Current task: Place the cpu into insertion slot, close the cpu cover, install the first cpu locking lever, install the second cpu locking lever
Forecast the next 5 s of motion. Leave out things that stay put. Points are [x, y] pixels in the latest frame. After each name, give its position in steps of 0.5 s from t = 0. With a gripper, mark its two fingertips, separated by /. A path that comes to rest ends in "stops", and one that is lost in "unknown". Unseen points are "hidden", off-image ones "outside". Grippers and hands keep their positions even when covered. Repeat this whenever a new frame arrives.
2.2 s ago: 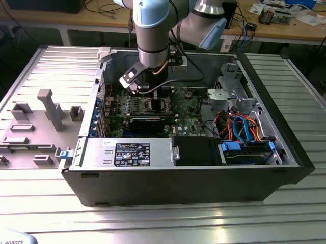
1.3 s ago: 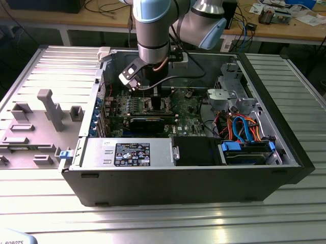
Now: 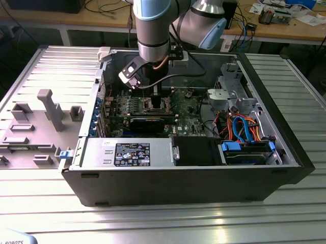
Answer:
gripper: [155, 113]/[155, 103] [156, 112]/[155, 102] [156, 111]/[155, 103] [156, 109]/[155, 106] [155, 107]/[155, 107] stops

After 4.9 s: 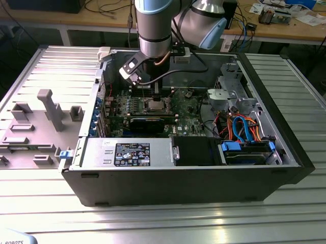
gripper: [156, 106]/[156, 106] [156, 106]/[156, 106] [156, 106]/[156, 106] [156, 106]/[156, 106] [156, 105]/[156, 105] [157, 104]/[157, 104] [157, 102]/[157, 102] [157, 100]/[157, 100] stops

